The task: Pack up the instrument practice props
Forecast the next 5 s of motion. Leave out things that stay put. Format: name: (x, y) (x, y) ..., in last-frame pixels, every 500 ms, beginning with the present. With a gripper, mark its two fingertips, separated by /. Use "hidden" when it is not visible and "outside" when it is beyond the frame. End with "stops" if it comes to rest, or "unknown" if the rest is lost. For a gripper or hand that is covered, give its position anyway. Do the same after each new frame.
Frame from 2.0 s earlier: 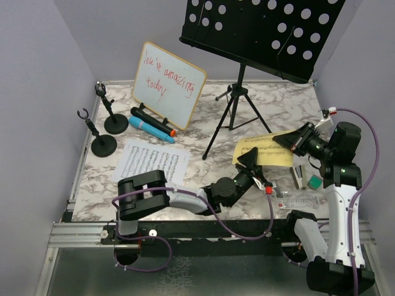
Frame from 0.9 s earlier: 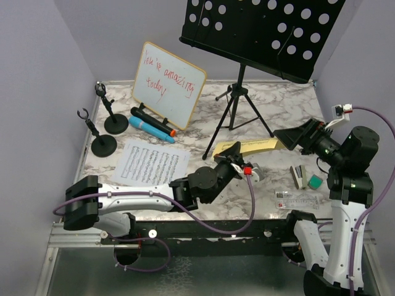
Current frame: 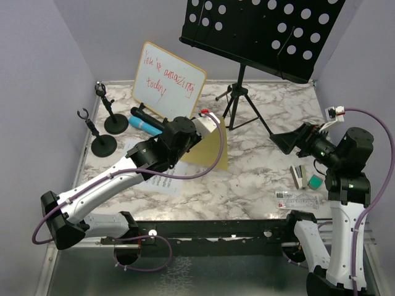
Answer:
yellow sheet music: (205, 143) (175, 130) (141, 113) (137, 125) (132, 137) (135, 154) (143, 161) (144, 165) (147, 167) stops
robot's left gripper: (191, 129)/(191, 129) (152, 124)/(152, 124) (120, 122)/(120, 122) (116, 127)/(116, 127) (128, 140)/(128, 141) (148, 149)/(148, 149) (166, 157)/(166, 157) (169, 168)/(170, 169) (170, 169)/(178, 173) (168, 166)/(181, 169) (171, 168)/(189, 172)
robot's right gripper: (272, 135)/(287, 135) (266, 137)/(281, 138) (262, 139)/(277, 139) stops

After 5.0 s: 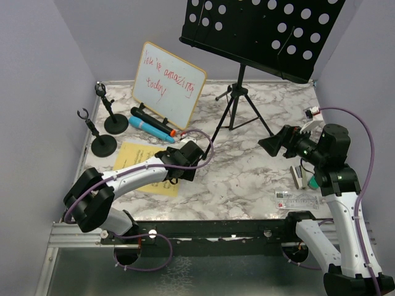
black perforated music stand: (257, 67) (257, 67) (257, 67) (264, 70) (272, 74) (276, 76) (276, 75) (273, 77) (266, 80) stops
robot's left gripper: (171, 169)/(188, 174) (183, 155)/(200, 158) (204, 142)/(219, 146) (219, 146)/(230, 153) (238, 164)/(248, 173) (243, 165)/(254, 173) (224, 148)/(238, 156) (210, 138)/(225, 144) (214, 123)/(229, 134) (224, 114)/(237, 130) (233, 110)/(243, 125)
robot's right gripper: (260, 141)/(276, 139) (254, 145)/(268, 142) (245, 141)/(258, 137) (243, 134)/(257, 133) (250, 125)/(267, 123) (253, 108)/(270, 105) (252, 99)/(261, 97) (250, 100)/(253, 98) (245, 106)/(247, 103) stops

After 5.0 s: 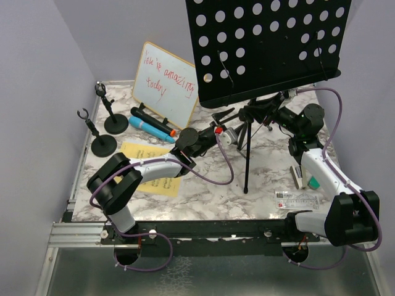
robot's left gripper: (235, 109)/(244, 124) (242, 113)/(247, 123) (242, 114)/(245, 121) (242, 115)/(245, 121) (242, 120)/(246, 123) (237, 116)/(245, 127) (239, 116)/(245, 129) (242, 112)/(247, 123) stops

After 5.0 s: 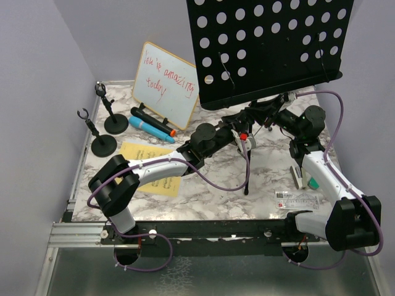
robot's left gripper: (243, 114)/(246, 121) (243, 115)/(245, 121) (242, 114)/(246, 120) (242, 117)/(246, 118) (233, 115)/(242, 119) (234, 115)/(243, 130) (240, 113)/(244, 124) (243, 116)/(245, 123) (244, 114)/(246, 120) (243, 113)/(247, 119) (242, 114)/(247, 116)

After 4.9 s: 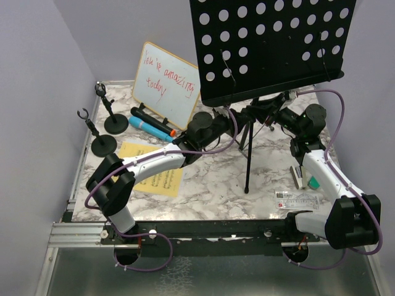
robot's left gripper: (242, 114)/(247, 116) (243, 117)/(245, 114) (231, 117)/(237, 112) (224, 118)/(235, 128) (238, 120)/(244, 136) (241, 112)/(246, 126) (243, 114)/(246, 124) (243, 115)/(245, 121) (239, 116)/(244, 117) (238, 119)/(241, 116) (219, 111)/(231, 111)

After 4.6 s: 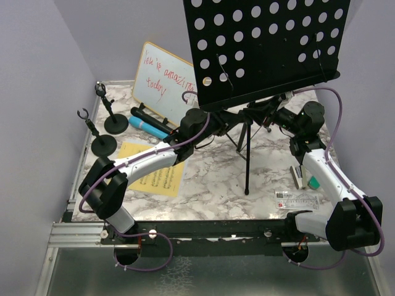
robot's left gripper: (238, 119)/(241, 116) (219, 111)/(231, 112) (226, 117)/(236, 132) (238, 114)/(245, 130) (243, 113)/(247, 122) (243, 116)/(245, 122) (241, 115)/(245, 119) (238, 119)/(241, 116) (219, 111)/(229, 110) (222, 116)/(233, 130) (238, 114)/(245, 131)

